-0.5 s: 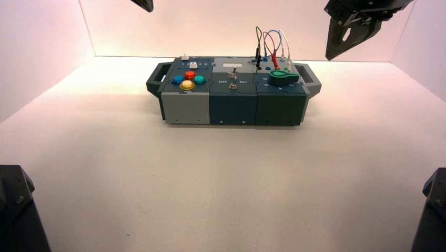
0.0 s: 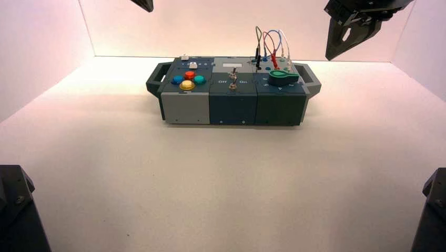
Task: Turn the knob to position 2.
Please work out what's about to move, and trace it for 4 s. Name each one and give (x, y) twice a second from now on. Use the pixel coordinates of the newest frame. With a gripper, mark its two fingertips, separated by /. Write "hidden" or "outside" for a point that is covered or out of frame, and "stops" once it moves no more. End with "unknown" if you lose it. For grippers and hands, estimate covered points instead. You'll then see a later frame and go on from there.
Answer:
right gripper: (326, 58)/(329, 60) (317, 69)/(320, 71) (308, 81)/(311, 83) (303, 82)/(305, 83) (297, 80)/(300, 82) (295, 77)/(298, 78) (303, 68)/(305, 70) (310, 59)/(313, 61) (316, 52)/(319, 54)

